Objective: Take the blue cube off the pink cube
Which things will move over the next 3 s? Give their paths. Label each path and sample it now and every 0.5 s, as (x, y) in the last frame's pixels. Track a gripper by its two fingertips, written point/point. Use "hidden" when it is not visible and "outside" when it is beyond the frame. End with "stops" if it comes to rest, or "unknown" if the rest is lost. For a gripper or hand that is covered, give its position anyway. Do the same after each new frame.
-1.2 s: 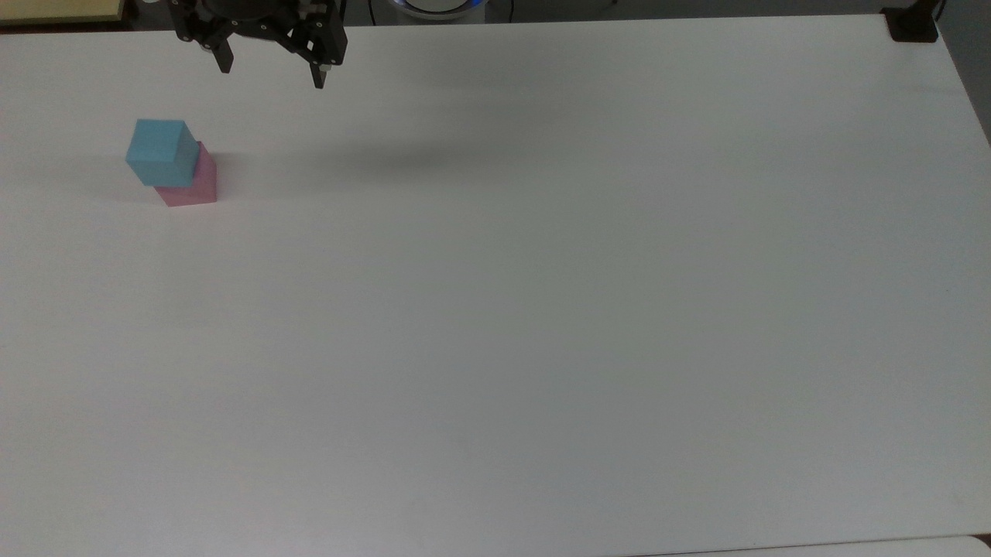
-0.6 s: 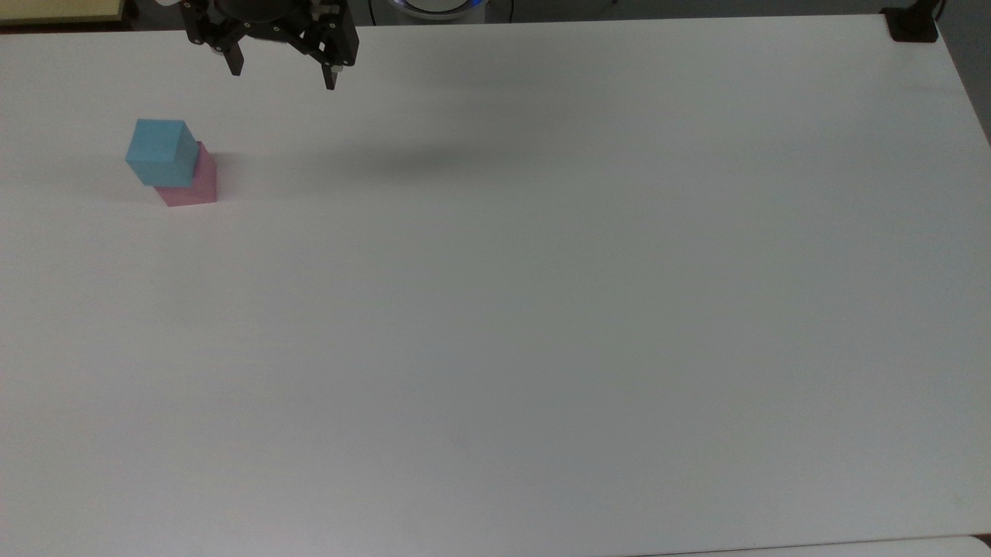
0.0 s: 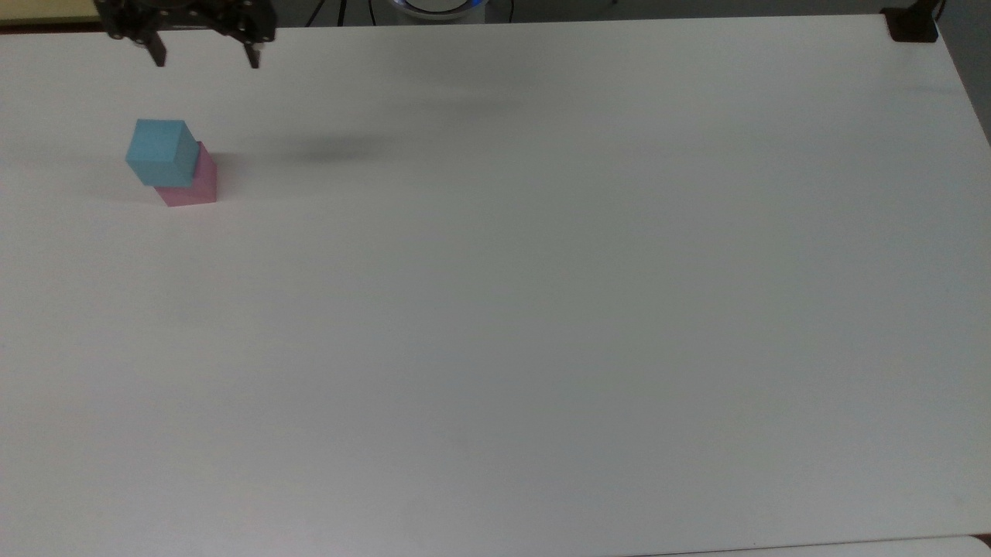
blue cube: (163, 153) (163, 153) (162, 153) (165, 150) (259, 173) (387, 235) (412, 252)
gripper: (166, 61)/(252, 63) (102, 109)/(178, 115) (116, 136)/(186, 142) (130, 132)/(174, 136) (230, 159)/(277, 159) (368, 235)/(420, 236) (353, 210)/(427, 212)

